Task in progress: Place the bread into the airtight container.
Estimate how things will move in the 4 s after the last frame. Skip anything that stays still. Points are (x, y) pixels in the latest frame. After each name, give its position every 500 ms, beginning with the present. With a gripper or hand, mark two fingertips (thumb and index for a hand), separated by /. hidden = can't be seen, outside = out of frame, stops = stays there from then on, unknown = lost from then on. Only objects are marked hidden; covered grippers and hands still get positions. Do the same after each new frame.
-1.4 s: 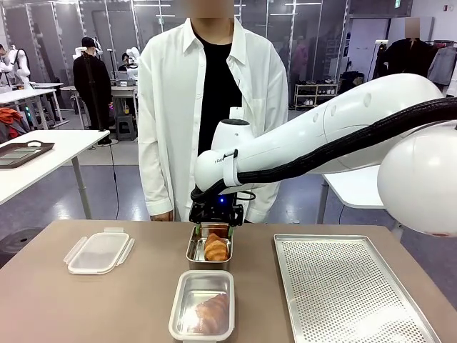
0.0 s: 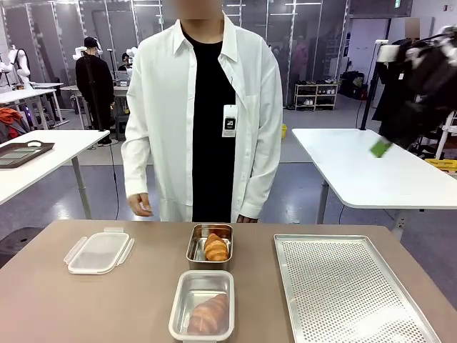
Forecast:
translucent plastic lid: (99, 252) (135, 242) (172, 232) (208, 222) (209, 229) (209, 237) (210, 241) stops
human hand on the left: (149, 209)/(151, 215) (162, 212)/(160, 219) (175, 214)/(170, 222) (189, 216)/(180, 226) (196, 227)/(191, 240) (204, 238)/(202, 253) (198, 241)/(196, 256) (169, 231)/(164, 241) (160, 218)/(155, 224)
human hand on the right: (239, 223)/(244, 229) (234, 222)/(242, 230) (230, 222)/(240, 230) (226, 222)/(238, 230) (219, 221)/(226, 231) (212, 221)/(215, 233) (209, 208)/(210, 223) (212, 176)/(216, 196) (257, 204)/(260, 211)
bystander's hand: outside outside outside (5, 141)/(16, 142) (8, 144)/(20, 144) (11, 148)/(25, 146) (12, 150)/(27, 146) outside outside
robot's right gripper: (399, 148)/(373, 153) outside/(433, 151) stops

